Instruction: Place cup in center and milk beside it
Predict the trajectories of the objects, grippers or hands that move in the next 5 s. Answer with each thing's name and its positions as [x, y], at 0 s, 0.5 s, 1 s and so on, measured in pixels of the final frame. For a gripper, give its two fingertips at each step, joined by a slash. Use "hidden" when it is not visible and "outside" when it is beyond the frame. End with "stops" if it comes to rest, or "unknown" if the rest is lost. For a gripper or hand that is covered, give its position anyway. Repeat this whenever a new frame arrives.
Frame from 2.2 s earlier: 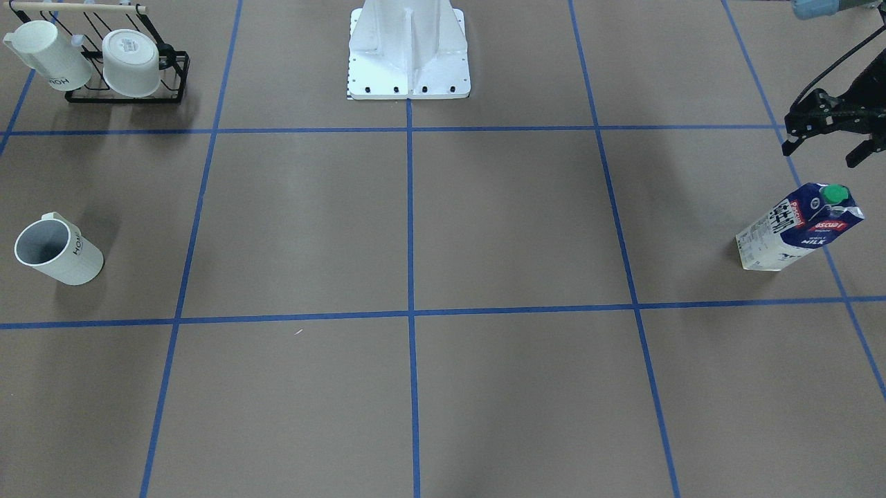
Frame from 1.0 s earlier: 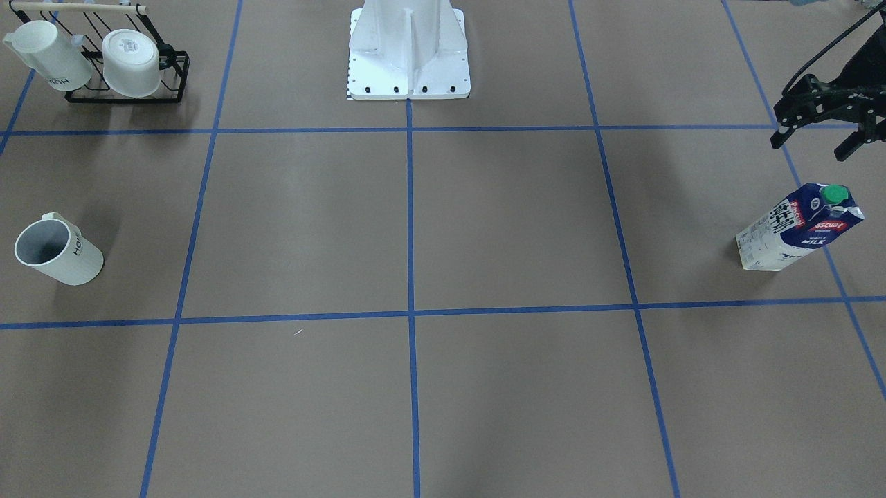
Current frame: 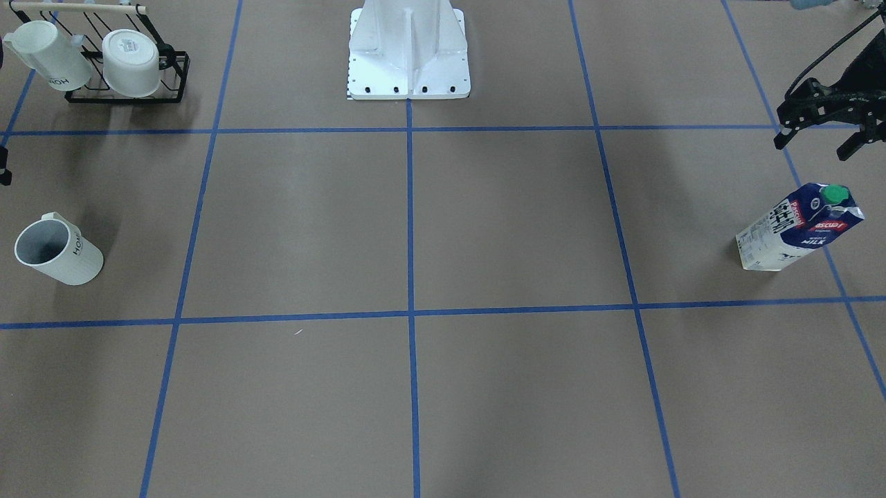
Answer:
white mug with grey interior: [60, 250] [60, 250] [59, 250] [56, 248] [68, 246] [192, 250] [380, 259] [393, 280] [404, 303] stops
robot's left gripper: [838, 156]/[779, 146] [837, 159]/[778, 148] [837, 158]/[778, 147] [833, 156]/[775, 148] [832, 156]/[774, 148] [832, 156]/[774, 149] [832, 158]/[775, 151] [836, 155]/[778, 148] [856, 161]/[798, 154] [869, 191]/[814, 185] [865, 213]/[814, 210]
robot's right gripper: [6, 178]/outside [29, 220]/outside [46, 241]/outside [36, 244]/outside [31, 248]/[28, 248] [159, 238]/[156, 238] [356, 252]/[353, 252] [384, 281]/[381, 281] [399, 290]/[378, 288] [387, 270]/[334, 266] [373, 262]/[321, 259]

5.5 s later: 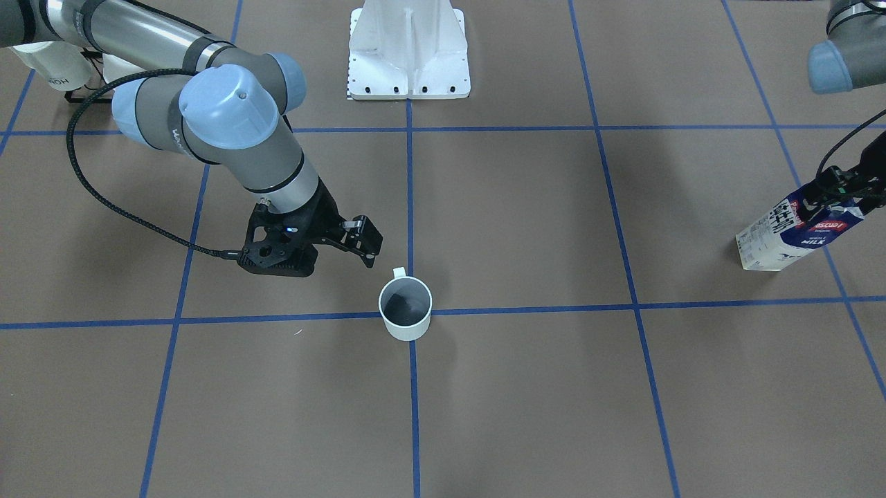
blue and white milk carton: [797, 227] [789, 230] [732, 246] [589, 283] [495, 303] [473, 300] stops
robot's left gripper: [851, 217]/[803, 217] [836, 218]/[803, 217] [810, 233]/[779, 233] [633, 270]/[601, 270] [508, 285]/[479, 286] [495, 281]/[461, 281] [561, 225]/[497, 226] [726, 156]/[663, 152] [764, 149]/[701, 149] [743, 155]/[681, 153] [736, 153]/[674, 150]
robot's right gripper: [368, 262]/[316, 258] [330, 252]/[278, 247] [219, 199]/[162, 191] [172, 180]/[112, 174] [156, 171]/[96, 166] [151, 162]/[91, 158] [146, 160]/[85, 156] [120, 165]/[57, 162] [96, 150]/[32, 151] [104, 142]/[39, 148] [110, 139]/[44, 140]

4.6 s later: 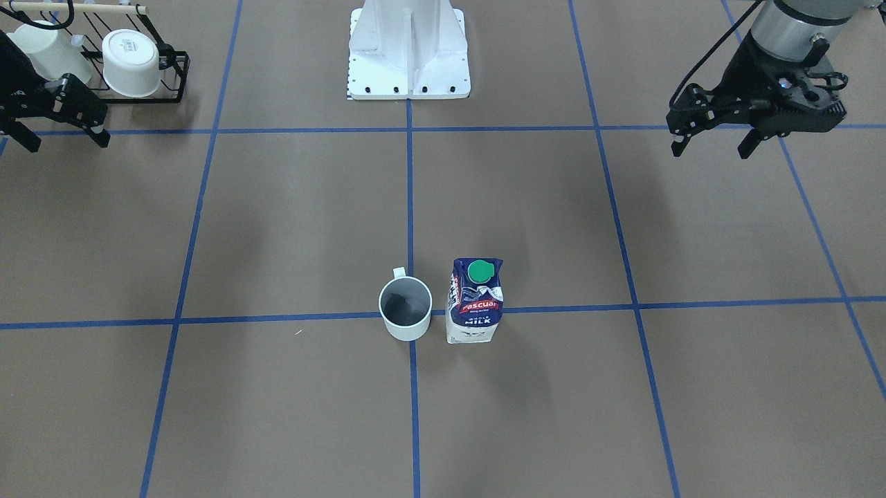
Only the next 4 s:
robot's left gripper: [739, 155]/[677, 152] [735, 153]/[673, 150] [733, 153]/[672, 150] [732, 154]/[671, 150] [732, 154]/[671, 151] [728, 156]/[667, 153] [723, 156]/[662, 152] [714, 153]/[654, 147] [715, 154]/[655, 148]

